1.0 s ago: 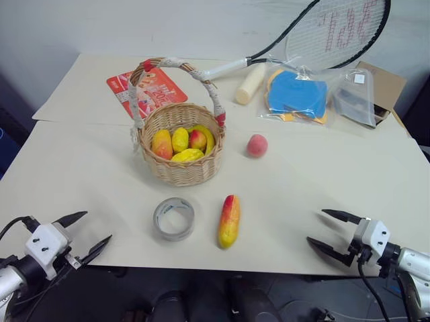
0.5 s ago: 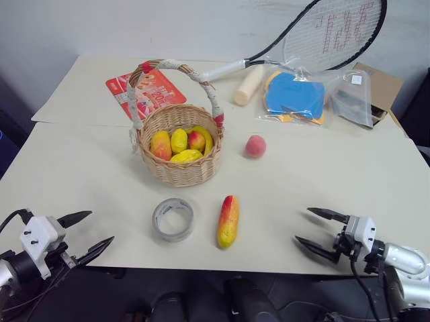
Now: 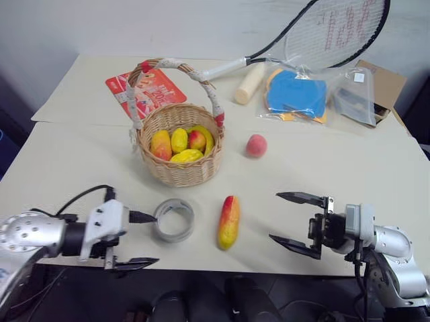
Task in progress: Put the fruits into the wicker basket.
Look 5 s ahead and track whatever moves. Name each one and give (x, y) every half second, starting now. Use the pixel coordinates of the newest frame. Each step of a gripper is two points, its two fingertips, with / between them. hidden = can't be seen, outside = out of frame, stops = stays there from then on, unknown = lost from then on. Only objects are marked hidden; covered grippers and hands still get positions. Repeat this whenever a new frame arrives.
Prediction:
clear tape roll: (173, 219) (148, 219) (82, 203) (30, 216) (29, 213) (41, 202) (44, 199) (38, 202) (38, 202) (34, 205) (34, 205)
long red-yellow mango: (228, 222) (228, 222) (228, 222) (228, 222) (228, 222) (228, 222) (227, 222) (224, 223) (223, 222) (221, 215) (214, 186)
pink peach: (255, 146) (255, 146) (255, 146) (255, 146) (255, 146) (255, 146) (251, 145) (251, 145) (249, 144) (245, 142) (245, 142)
wicker basket: (178, 133) (178, 133) (178, 133) (178, 133) (178, 133) (178, 133) (171, 134) (171, 134) (169, 133) (164, 133) (164, 133)
left gripper: (158, 219)/(160, 260) (156, 209)/(165, 245) (102, 201)/(115, 218) (54, 214)/(66, 220) (69, 217)/(79, 232) (105, 215)/(112, 249) (126, 213)/(132, 252) (132, 210)/(141, 246) (134, 206)/(144, 240) (134, 206)/(144, 241) (123, 188)/(139, 220)
right gripper: (275, 195)/(269, 235) (273, 197)/(266, 235) (265, 185)/(257, 225) (250, 179)/(244, 221) (269, 186)/(262, 224) (303, 198)/(296, 231) (300, 204)/(298, 237) (238, 184)/(249, 221) (212, 198)/(231, 222) (210, 206)/(225, 224) (218, 177)/(220, 202)

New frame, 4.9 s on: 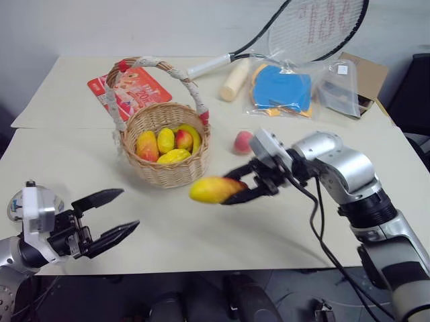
long red-yellow mango: (219, 190) (196, 169) (173, 148) (166, 142) (163, 143) (162, 143) stops
pink peach: (245, 142) (245, 142) (245, 142) (244, 142) (242, 142) (243, 143) (244, 145) (228, 149) (183, 151) (179, 151) (178, 151)
left gripper: (124, 190)/(140, 221) (118, 183)/(137, 214) (113, 176)/(135, 206) (118, 173)/(140, 205) (131, 174)/(149, 208) (132, 178)/(149, 212) (123, 185)/(141, 217) (105, 189)/(127, 218) (84, 175)/(113, 200) (81, 172)/(113, 194) (83, 169)/(115, 190)
right gripper: (218, 179)/(220, 203) (218, 168)/(219, 196) (218, 156)/(218, 189) (248, 142)/(239, 170) (260, 128)/(245, 151) (254, 121)/(238, 140) (248, 130)/(236, 151) (225, 133)/(216, 162) (175, 120)/(165, 153) (176, 119)/(169, 152) (188, 112)/(181, 139)

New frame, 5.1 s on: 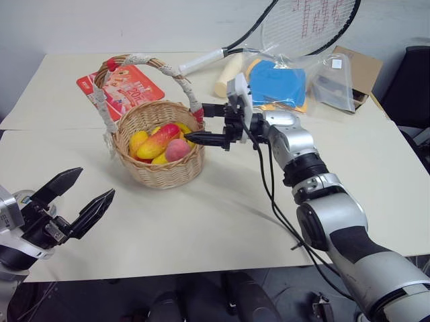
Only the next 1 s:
long red-yellow mango: (159, 142) (155, 144) (237, 109)
pink peach: (177, 151) (167, 157) (249, 129)
wicker basket: (159, 133) (155, 136) (249, 97)
left gripper: (83, 168)/(115, 189) (84, 166)/(117, 188) (107, 164)/(134, 188)
right gripper: (191, 110)/(183, 136) (183, 123)/(181, 129) (280, 96)/(276, 100)

